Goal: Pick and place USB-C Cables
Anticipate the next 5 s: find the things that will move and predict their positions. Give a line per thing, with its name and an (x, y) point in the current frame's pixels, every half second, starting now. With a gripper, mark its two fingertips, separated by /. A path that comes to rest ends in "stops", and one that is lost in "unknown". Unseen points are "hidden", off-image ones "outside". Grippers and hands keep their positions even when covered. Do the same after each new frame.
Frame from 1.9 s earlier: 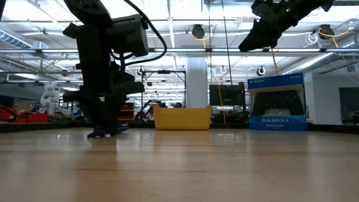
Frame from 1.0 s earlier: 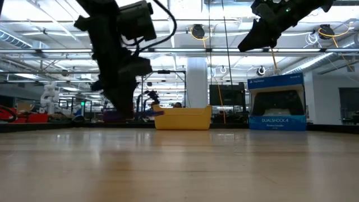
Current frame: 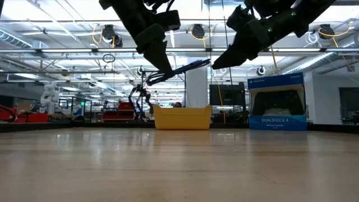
bundled purple USB-C cable: (178, 71) (183, 67) (183, 67) (183, 67) (184, 67) (186, 66) (188, 64) (188, 40) (184, 21) (182, 50) (180, 78)
robot's left gripper: (172, 76)/(172, 76) (178, 71)/(178, 71) (179, 71)/(179, 71) (179, 70)/(179, 70) (180, 70)/(180, 70) (173, 58)/(175, 57) (134, 55)/(137, 53) (118, 56)/(121, 54) (119, 50)/(122, 47) (122, 47)/(124, 44) (122, 47)/(124, 44)
robot's right gripper: (212, 68)/(211, 72) (194, 66)/(194, 68) (193, 65)/(193, 66) (193, 65)/(193, 66) (193, 66)/(193, 67) (194, 66)/(194, 66) (195, 64)/(195, 64) (192, 41)/(193, 41) (189, 22)/(190, 22) (181, 60)/(182, 60) (181, 91)/(182, 91)

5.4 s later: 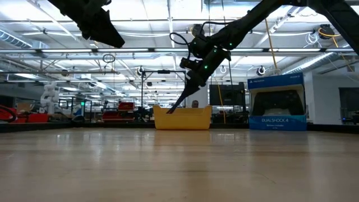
robot's left gripper: (122, 47)/(124, 44) (122, 47)/(124, 44) (122, 46)/(125, 43) (124, 44)/(126, 41) (129, 36)/(131, 31) (131, 26)/(132, 20) (137, 23)/(137, 18) (137, 28)/(137, 28) (134, 33)/(134, 33) (127, 45)/(127, 44) (122, 34)/(122, 34)
robot's right gripper: (182, 102)/(182, 102) (184, 105)/(184, 105) (187, 108)/(189, 107) (188, 91)/(189, 92) (189, 37)/(188, 40) (212, 11)/(212, 12) (244, 34)/(244, 34) (250, 45)/(250, 45) (255, 60)/(255, 60) (262, 72)/(262, 72) (265, 72)/(265, 72)

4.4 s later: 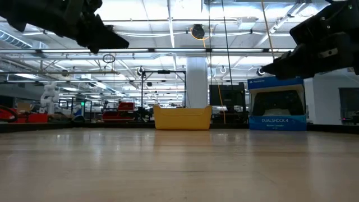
robot's left gripper: (129, 43)/(129, 43) (123, 37)/(123, 37) (120, 31)/(120, 31) (122, 31)/(122, 30) (123, 31)/(123, 31) (124, 29)/(123, 28) (123, 25)/(122, 24) (105, 29)/(104, 28) (95, 39)/(94, 38) (97, 52)/(96, 52) (93, 45)/(92, 45)
robot's right gripper: (261, 72)/(261, 72) (264, 71)/(264, 71) (269, 70)/(269, 70) (276, 63)/(276, 63) (283, 65)/(283, 65) (286, 59)/(286, 59) (287, 61)/(287, 61) stops

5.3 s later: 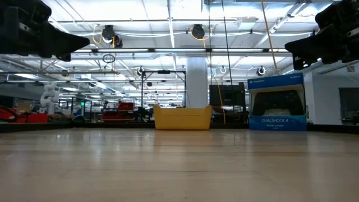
robot's left gripper: (89, 42)/(88, 42) (84, 42)/(83, 41) (83, 43)/(82, 42) (82, 49)/(81, 49) (82, 42)/(82, 42) stops

